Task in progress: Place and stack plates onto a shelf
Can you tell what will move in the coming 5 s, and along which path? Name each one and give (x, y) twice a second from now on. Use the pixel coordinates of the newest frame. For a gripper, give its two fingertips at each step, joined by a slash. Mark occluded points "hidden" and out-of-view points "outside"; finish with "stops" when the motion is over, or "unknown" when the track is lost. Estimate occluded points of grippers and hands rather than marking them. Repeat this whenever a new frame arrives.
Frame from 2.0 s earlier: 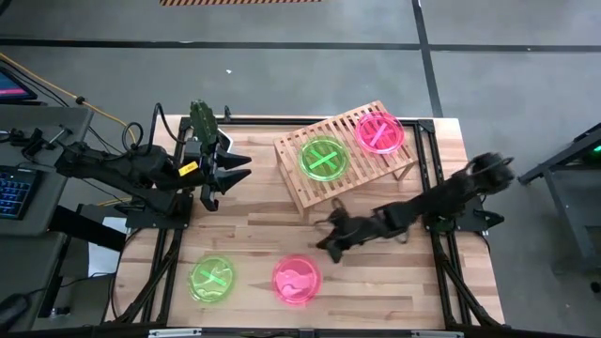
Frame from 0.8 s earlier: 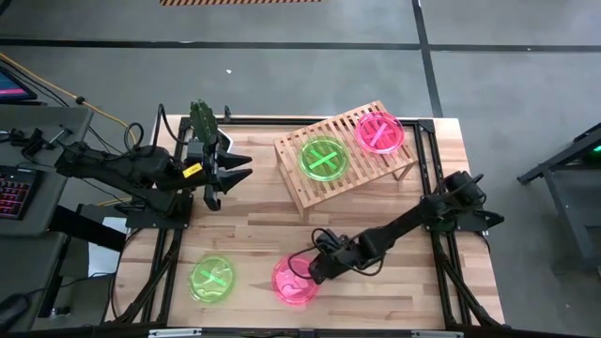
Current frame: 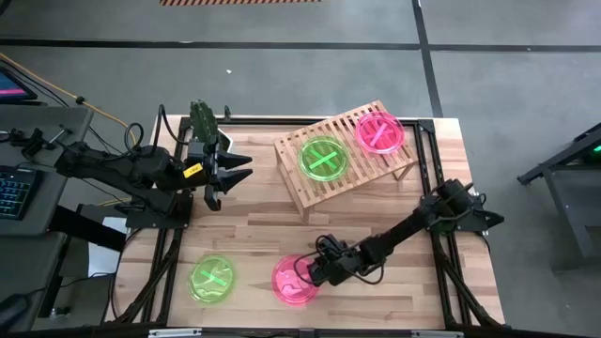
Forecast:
pink translucent plate: (295, 280) (293, 281) (299, 251) (308, 215) (316, 178) (338, 158) (365, 141) (380, 132) stops
robot's left gripper: (252, 159)/(252, 169) (252, 161)/(253, 171) (252, 161)/(253, 171) (252, 161)/(253, 171) (252, 159)/(253, 170) (252, 159)/(253, 170) (252, 159)/(253, 169) (252, 159)/(253, 169) (252, 159)/(253, 170) (252, 159)/(253, 170) (266, 226)/(265, 233)
robot's right gripper: (308, 266)/(315, 261) (313, 267)/(314, 266) (303, 266)/(303, 266) (304, 254)/(304, 254) (322, 178)/(322, 178) (400, 130)/(400, 130) (409, 134)/(409, 134) (403, 135)/(404, 135) (402, 125)/(412, 130) (374, 157)/(379, 151) (371, 192)/(370, 182)

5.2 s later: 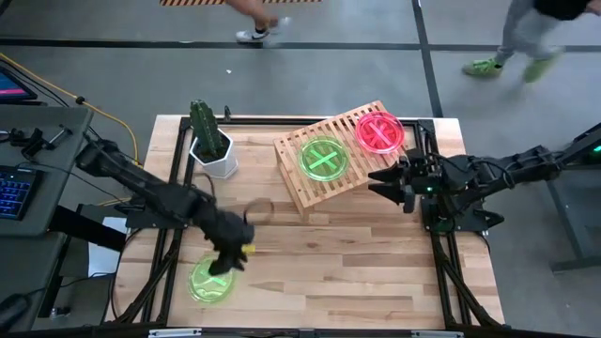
green translucent plate: (211, 279) (211, 279) (211, 279) (213, 281) (238, 258) (289, 194) (323, 155) stops
robot's left gripper: (247, 261)/(245, 269) (231, 268)/(225, 274) (230, 259)/(225, 264) (224, 265)/(222, 266) (230, 253)/(230, 253) (279, 159)/(279, 159) (307, 134)/(307, 134) (309, 135)/(309, 136) (305, 128)/(310, 133) (293, 145)/(294, 154) (245, 176)/(245, 177)
robot's right gripper: (369, 187)/(369, 177) (350, 196)/(353, 189) (342, 198)/(346, 192) (342, 198)/(345, 192) (343, 201)/(346, 193) (347, 193)/(348, 184) (359, 184)/(358, 175) (359, 185)/(358, 174) (360, 184)/(358, 174) (359, 180)/(358, 170) (359, 179)/(358, 168)

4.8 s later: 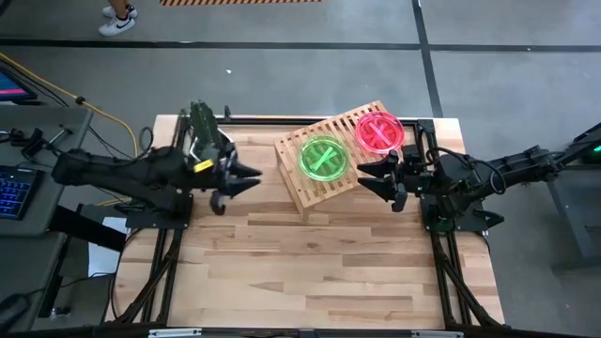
robot's left gripper: (263, 172)/(262, 179) (235, 182)/(235, 182) (234, 189)/(234, 189) stops
robot's right gripper: (359, 179)/(358, 169) (358, 180)/(358, 169) (357, 183)/(357, 174) (383, 191)/(383, 187) (388, 196)/(388, 196) (386, 206)/(386, 206) (380, 210)/(380, 210) stops

